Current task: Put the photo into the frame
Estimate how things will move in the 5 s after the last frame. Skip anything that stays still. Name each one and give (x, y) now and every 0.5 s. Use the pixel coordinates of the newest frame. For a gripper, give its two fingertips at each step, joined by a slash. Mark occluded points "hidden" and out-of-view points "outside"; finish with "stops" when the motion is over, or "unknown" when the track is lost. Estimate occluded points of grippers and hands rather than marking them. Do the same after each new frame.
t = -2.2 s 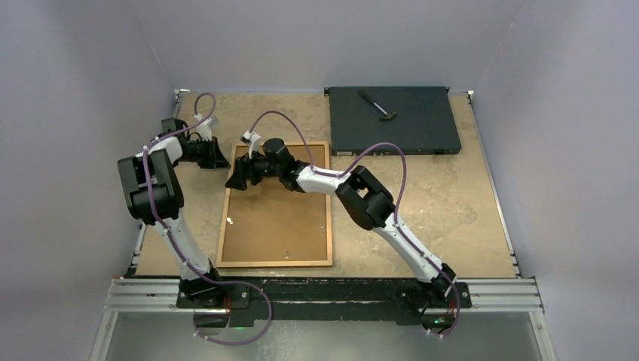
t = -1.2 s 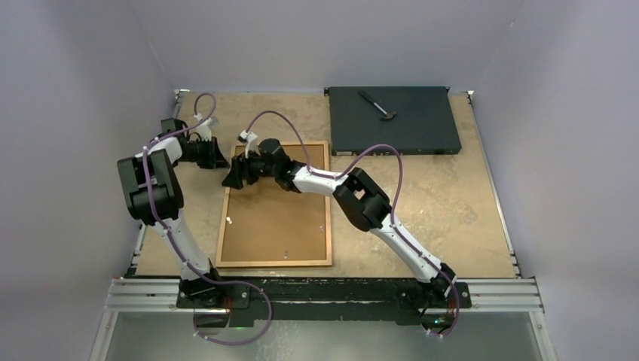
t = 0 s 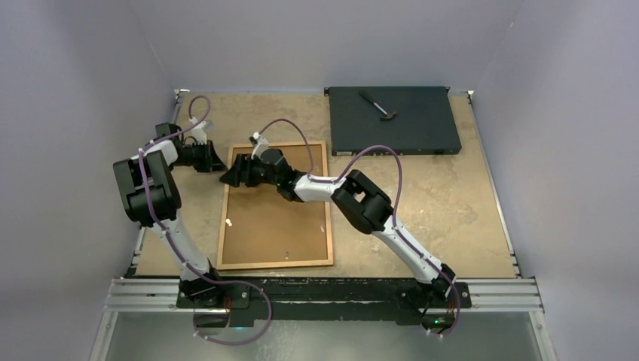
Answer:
robot's left gripper: (227, 170)/(228, 170) (227, 170)/(227, 170) (227, 170)/(227, 170) (227, 171)/(227, 171) (226, 170)/(227, 170) (226, 170)/(227, 170) (226, 170)/(227, 170) (226, 170)/(227, 170) (226, 170)/(226, 170) (213, 171)/(223, 171) (231, 141)/(243, 142)
robot's right gripper: (221, 180)/(235, 178) (230, 186)/(242, 182) (275, 210)/(287, 201) (273, 231)/(278, 224) (280, 254)/(285, 244) (280, 266)/(283, 255) (282, 267)/(285, 257) (287, 270)/(290, 260) (286, 271)/(288, 262) (283, 197)/(296, 186) (258, 161)/(274, 155)

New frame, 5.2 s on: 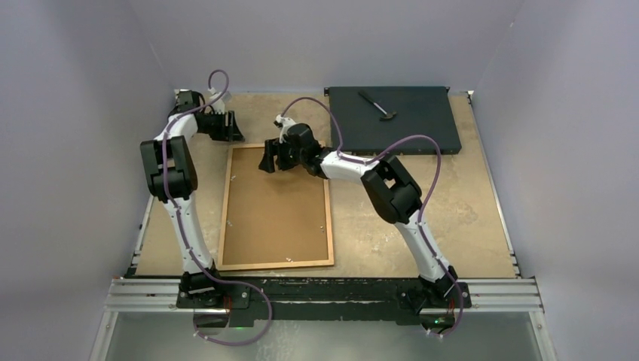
robot's right gripper: (261, 166)/(276, 161) (257, 156)/(270, 154) (255, 154)/(266, 153) (253, 152)/(264, 151) (254, 155)/(264, 154) (251, 155)/(262, 153) stops

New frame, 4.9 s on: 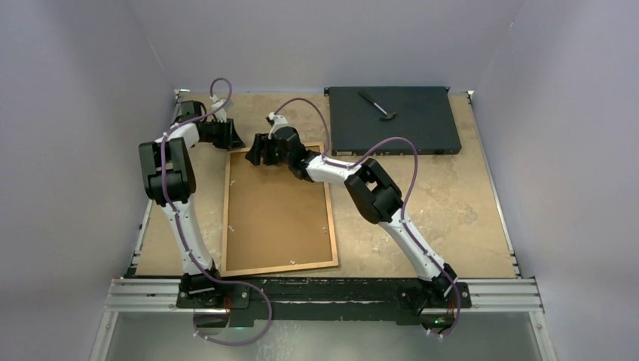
wooden picture frame: (278, 207) (279, 208) (279, 208) (279, 208) (279, 208) (279, 208) (279, 208) (274, 203) (256, 189) (249, 182) (249, 182)
robot's left gripper: (241, 145)/(245, 146) (241, 145)/(245, 146) (241, 146)/(244, 146) (236, 147)/(239, 147) (236, 147)/(239, 148) (220, 154)/(231, 154) (228, 192)/(237, 193) (226, 189)/(231, 189) (222, 153)/(226, 153) (204, 139)/(219, 141) (185, 172)/(198, 174)
robot's right gripper: (248, 156)/(261, 154) (248, 154)/(262, 152) (248, 153)/(262, 151) (250, 155)/(265, 152) (247, 157)/(263, 154) (253, 164)/(274, 157) (310, 181)/(334, 176) (311, 212)/(332, 205) (276, 229)/(294, 219) (266, 200)/(281, 189) (256, 209)/(269, 198)

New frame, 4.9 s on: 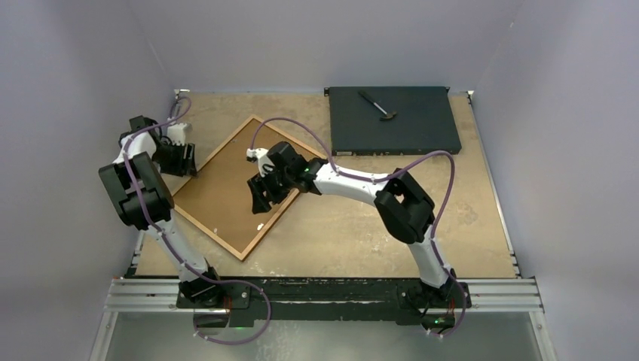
robot's left gripper: (185, 174)/(197, 175) (192, 173)/(199, 174) (195, 173)/(199, 174) (198, 178)/(201, 179) (198, 178)/(201, 179) (197, 179)/(200, 180) (198, 181)/(201, 181) (199, 181)/(201, 182) (199, 181)/(201, 182) (192, 171)/(201, 173) (209, 159)/(220, 160)
robot's right gripper: (255, 209)/(266, 199) (260, 187)/(276, 177) (253, 216)/(266, 202) (261, 222)/(272, 209) (267, 227)/(277, 214) (270, 226)/(280, 214) (278, 221)/(285, 210) (278, 220)/(287, 207) (280, 218)/(290, 205) (279, 145)/(299, 134) (290, 146)/(306, 139)

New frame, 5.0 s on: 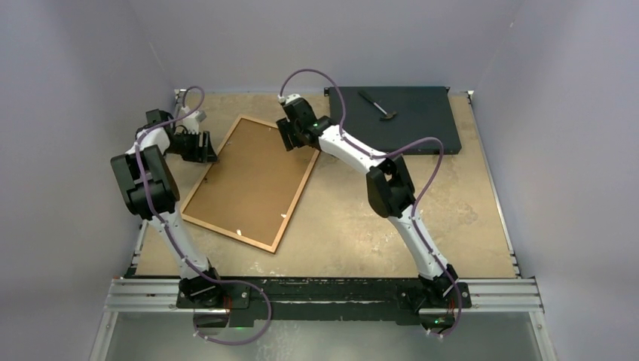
robot's right gripper: (289, 144)/(305, 137) (298, 153)/(313, 145) (304, 156)/(319, 149) (305, 160)/(320, 153) (303, 160)/(318, 154) (308, 158)/(318, 154) (307, 158)/(320, 154) (305, 159)/(319, 156) (306, 158)/(319, 157) (312, 158)/(317, 158) (312, 158)/(316, 157)

